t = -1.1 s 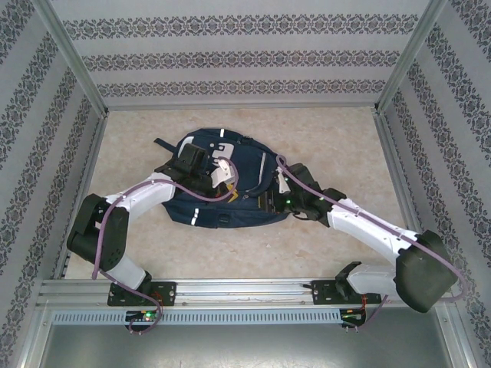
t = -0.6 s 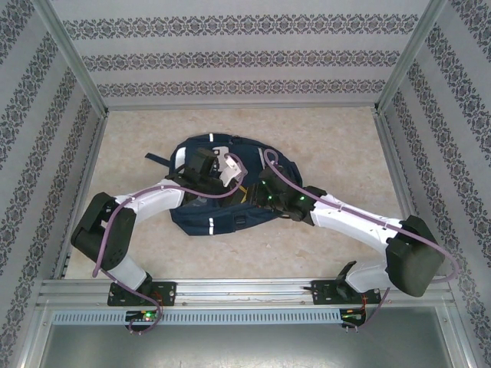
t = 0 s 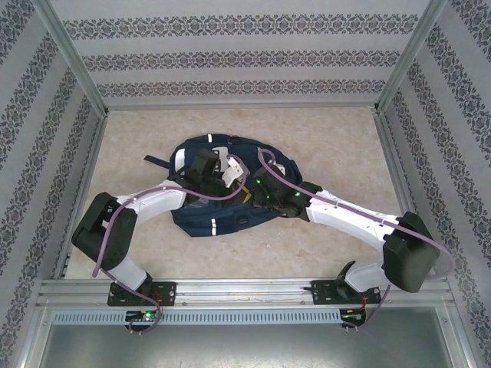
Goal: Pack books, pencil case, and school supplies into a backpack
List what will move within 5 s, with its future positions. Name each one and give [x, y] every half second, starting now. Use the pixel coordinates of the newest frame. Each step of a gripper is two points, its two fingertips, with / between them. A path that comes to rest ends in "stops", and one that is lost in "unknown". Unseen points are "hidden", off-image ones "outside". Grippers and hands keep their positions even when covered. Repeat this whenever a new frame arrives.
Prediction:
navy blue backpack: [230, 185] [230, 185] [230, 185] [231, 181] [233, 174] [237, 169] [244, 171] [243, 171] [241, 170] [239, 169] [236, 167]
left gripper: [250, 194]/[244, 202] [250, 194]/[244, 202] [250, 194]/[244, 202] [243, 191]/[236, 199] [231, 186]/[224, 193] [220, 179]/[215, 187] [220, 176]/[215, 188] [222, 183]/[214, 194] [220, 178]/[215, 188] [220, 178]/[210, 189] [220, 179]/[205, 190]
right gripper: [254, 205]/[255, 192] [254, 204]/[255, 193] [254, 204]/[255, 193] [255, 204]/[255, 194] [256, 204]/[255, 194] [254, 206]/[251, 196] [238, 211]/[235, 202] [241, 213]/[237, 202] [250, 213]/[245, 201] [245, 212]/[241, 201] [240, 211]/[236, 201]

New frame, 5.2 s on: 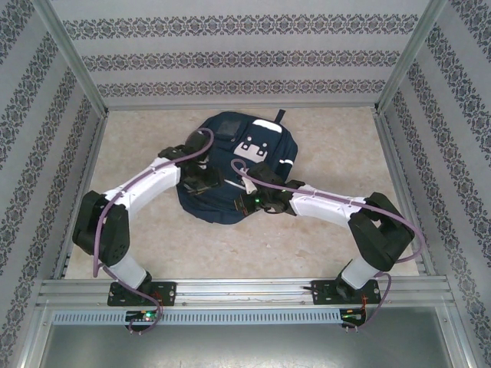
navy blue backpack: [235, 166] [235, 167] [233, 168] [229, 171] [225, 174] stops
left gripper: [220, 179]/[203, 191] [216, 183]/[203, 196] [211, 185]/[201, 198] [202, 183]/[195, 195] [195, 182]/[190, 193] [196, 179]/[192, 191] [177, 165]/[185, 179] [129, 181]/[172, 182] [131, 180]/[173, 180] stops
right gripper: [238, 210]/[235, 201] [234, 211]/[231, 201] [237, 209]/[234, 199] [249, 204]/[245, 193] [258, 199]/[254, 187] [264, 191]/[261, 178] [292, 185]/[300, 172] [322, 178]/[368, 182] [321, 175]/[365, 179] [319, 173]/[362, 176] [318, 171]/[361, 174]

